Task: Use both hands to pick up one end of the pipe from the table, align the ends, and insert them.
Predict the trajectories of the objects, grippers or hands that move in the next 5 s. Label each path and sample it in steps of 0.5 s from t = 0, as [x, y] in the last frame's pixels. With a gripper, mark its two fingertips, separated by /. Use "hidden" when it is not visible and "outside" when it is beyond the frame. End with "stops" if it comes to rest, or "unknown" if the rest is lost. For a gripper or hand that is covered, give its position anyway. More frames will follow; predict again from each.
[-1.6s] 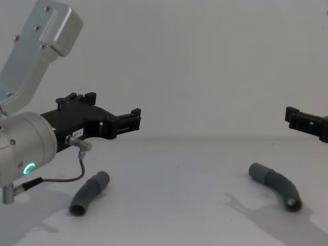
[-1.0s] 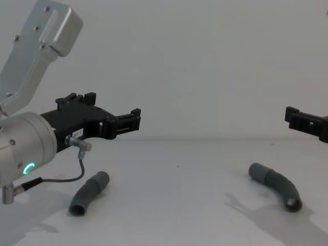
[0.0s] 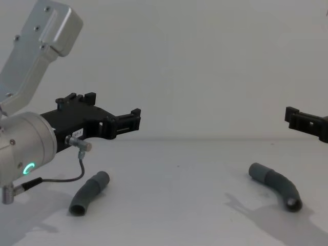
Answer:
left gripper: [137, 119]/[91, 100] [126, 130]/[79, 113] [115, 140]/[67, 126] [107, 151]/[59, 139] [99, 161]/[53, 151] [101, 162]/[54, 154] [104, 166]/[59, 159] [108, 172]/[64, 165] [112, 177]/[69, 170] [117, 182]/[73, 175] [119, 186]/[78, 179]

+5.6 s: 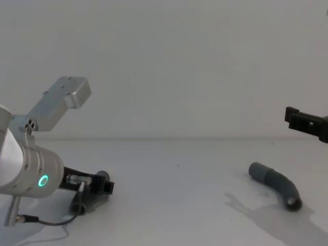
left gripper: [112, 188]/[85, 183] [105, 188]/[91, 184] stops
right gripper: [288, 115]/[327, 106] [288, 115]/[327, 106] [285, 117]/[327, 109] [274, 125]/[320, 115] [262, 136]/[305, 125] [257, 149]/[300, 139] [257, 162]/[299, 153] [255, 170]/[297, 161] [253, 178]/[295, 169] [252, 185]/[294, 176] [253, 189]/[295, 180]

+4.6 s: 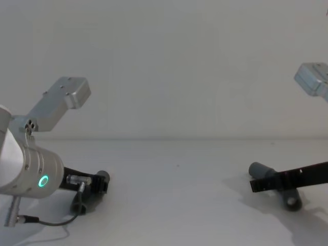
gray hose with white connector: [92, 191] [92, 191] [92, 191] [92, 191] [94, 189] [103, 175] [106, 153] [111, 156] [116, 158] [123, 163] [129, 167]
gray hose with wide cuff: [278, 183] [278, 183] [276, 183] [274, 185] [271, 185] [270, 173] [271, 156] [276, 166] [282, 177] [271, 177] [260, 175]
left gripper: [105, 188]/[91, 184] [105, 188]/[91, 184] [105, 188]/[91, 184] [105, 188]/[91, 184] [107, 186]/[93, 183] [118, 173]/[103, 169] [122, 153]/[107, 148] [126, 158]/[113, 150] [130, 162]/[118, 152] [136, 169]/[125, 156] [141, 174]/[131, 160]
right gripper: [253, 186]/[294, 177] [254, 190]/[295, 180] [258, 191]/[292, 182] [263, 190]/[285, 183] [268, 188]/[280, 183] [267, 177]/[279, 172] [269, 161]/[280, 153] [276, 171]/[283, 161] [283, 182]/[286, 168] [271, 183]/[273, 169] [260, 181]/[262, 166]

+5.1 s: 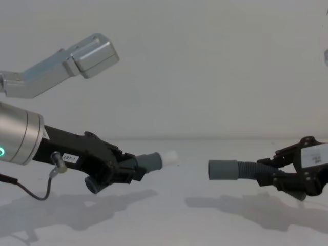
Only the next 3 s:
gray hose with white connector: [130, 167] [133, 168] [135, 170] [138, 172] [139, 174] stops
gray hose with wide cuff: [258, 174] [251, 173] [247, 172] [243, 171] [238, 171] [234, 170] [233, 171]
left gripper: [142, 174]/[132, 160] [146, 175]/[136, 161] [148, 177]/[139, 162] [152, 179]/[142, 164] [153, 181]/[143, 166] [153, 182]/[143, 167] [154, 183]/[145, 168]
right gripper: [258, 179]/[260, 165] [251, 178]/[252, 164] [247, 177]/[248, 163] [242, 176]/[244, 163] [239, 176]/[240, 162] [235, 176]/[236, 162] [232, 176]/[233, 163]

